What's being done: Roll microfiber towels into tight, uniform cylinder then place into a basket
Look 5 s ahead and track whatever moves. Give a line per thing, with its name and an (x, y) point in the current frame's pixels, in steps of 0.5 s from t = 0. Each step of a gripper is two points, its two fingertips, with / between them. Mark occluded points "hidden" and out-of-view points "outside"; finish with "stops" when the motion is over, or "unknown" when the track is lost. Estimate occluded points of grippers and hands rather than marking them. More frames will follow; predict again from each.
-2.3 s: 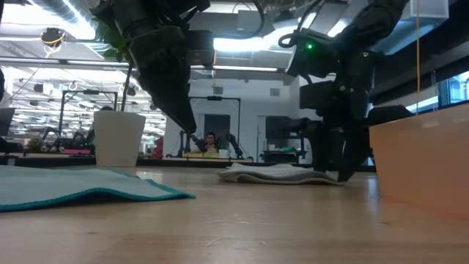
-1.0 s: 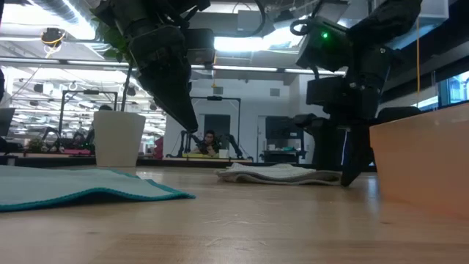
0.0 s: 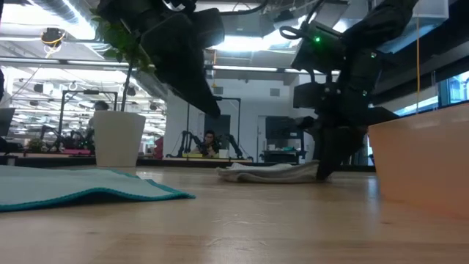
white microfiber towel: (274, 174) (272, 173) (272, 173) (271, 173) (270, 173) (269, 173) (269, 170) (270, 163) (270, 162) (275, 165) (277, 167)
robot's left gripper: (218, 114)/(218, 112) (236, 128)/(237, 125) (243, 151)/(242, 152) (239, 167)/(239, 169) (240, 171)/(240, 173) (238, 181)/(237, 184) (231, 170)/(231, 170) (231, 148)/(231, 148) (231, 149)/(231, 149) (238, 155)/(238, 155) (241, 158)/(241, 158)
robot's right gripper: (318, 178)/(317, 178) (316, 177)/(315, 177) (315, 176)/(314, 176) (314, 175)/(313, 175) (314, 175)/(313, 175) (313, 175)/(312, 174) (318, 174)/(317, 174) (319, 161)/(319, 161) (310, 158)/(310, 158) (312, 163)/(312, 163) (313, 171)/(313, 171)

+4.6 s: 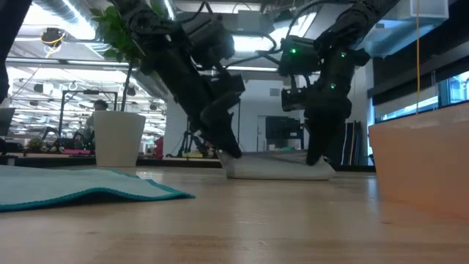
robot's left gripper: (238, 158)/(238, 158) (241, 158)/(241, 158) (247, 150)/(250, 150) (248, 124)/(251, 123) (237, 121)/(239, 120) (237, 120)/(239, 119) (238, 120)/(240, 119) (237, 147)/(237, 148) (246, 141)/(247, 142) (242, 158)/(243, 162) (241, 169)/(241, 172)
robot's right gripper: (312, 165)/(312, 165) (312, 170)/(312, 170) (317, 172)/(318, 171) (319, 157)/(318, 156) (331, 169)/(318, 167) (331, 181)/(319, 175) (319, 177)/(318, 177) stops

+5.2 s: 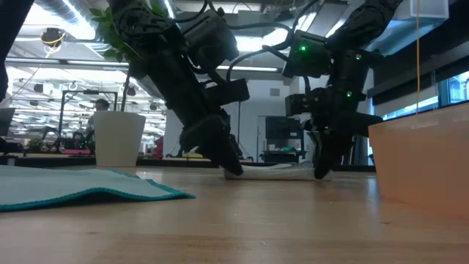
white microfiber towel: (277, 172) (278, 171) (278, 171) (281, 165) (284, 162) (284, 165) (285, 167) stops
robot's left gripper: (241, 169)/(241, 172) (236, 181)/(236, 184) (232, 173)/(232, 173) (238, 154)/(238, 154) (237, 147)/(237, 147) (239, 160)/(239, 160) (243, 161)/(243, 161) (244, 161)/(244, 161) (242, 162)/(245, 161) (239, 152)/(243, 151) (240, 140)/(242, 138)
robot's right gripper: (318, 178)/(317, 177) (317, 178)/(317, 178) (326, 174)/(325, 174) (335, 157)/(335, 158) (328, 150)/(328, 151) (322, 156)/(322, 157) (320, 166)/(320, 166) (316, 165)/(317, 166) (314, 169)/(320, 171) (312, 165)/(319, 167) (324, 133)/(319, 135)

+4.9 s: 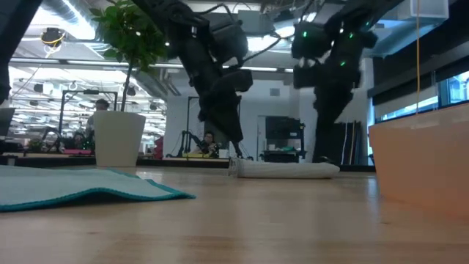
robot's left gripper: (240, 140)/(242, 138) (242, 139)/(244, 137) (244, 138)/(244, 137) (244, 139)/(244, 139) (243, 142)/(244, 143) (252, 141)/(253, 142) (249, 162)/(249, 166) (251, 160)/(250, 165) (249, 159)/(249, 164) (251, 175)/(250, 180) (246, 182)/(246, 182)
robot's right gripper: (319, 134)/(318, 137) (329, 156)/(322, 154) (332, 159)/(324, 157) (332, 159)/(324, 157) (330, 170)/(323, 167) (330, 177)/(324, 173) (326, 174)/(321, 171) stops

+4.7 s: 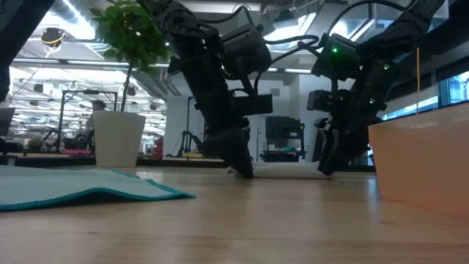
white microfiber towel: (281, 170) (281, 170) (280, 170) (278, 168) (280, 166) (282, 164) (280, 162) (278, 160) (277, 160) (276, 164) (272, 165)
robot's left gripper: (249, 178)/(249, 183) (246, 182)/(246, 182) (245, 183)/(245, 183) (245, 184)/(245, 184) (236, 174)/(236, 174) (239, 154)/(239, 154) (238, 146)/(238, 146) (239, 144)/(239, 144) (240, 144)/(240, 144) (241, 155)/(241, 155) (241, 155)/(241, 155)
robot's right gripper: (325, 174)/(320, 171) (323, 173)/(319, 170) (321, 180)/(317, 176) (321, 186)/(320, 185) (332, 174)/(332, 174) (331, 164)/(331, 164) (322, 150)/(322, 150) (317, 149)/(317, 149) (312, 154)/(312, 154) (310, 160)/(310, 160) (309, 167)/(310, 168)

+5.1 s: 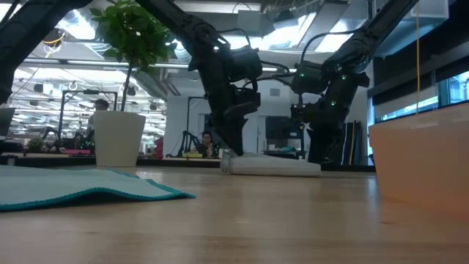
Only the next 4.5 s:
robot's left gripper: (241, 154)/(242, 154) (238, 153)/(242, 153) (227, 131)/(231, 131) (223, 119)/(227, 118) (220, 118)/(224, 117) (221, 118)/(225, 117) (222, 117)/(226, 116) (238, 115)/(241, 114) (252, 146)/(253, 148) (251, 167)/(251, 171)
robot's right gripper: (309, 167)/(311, 168) (301, 154)/(305, 157) (289, 146)/(291, 150) (295, 160)/(296, 164) (311, 152)/(304, 153) (316, 171)/(309, 169) (321, 180)/(316, 177) (315, 177)/(315, 176) stops

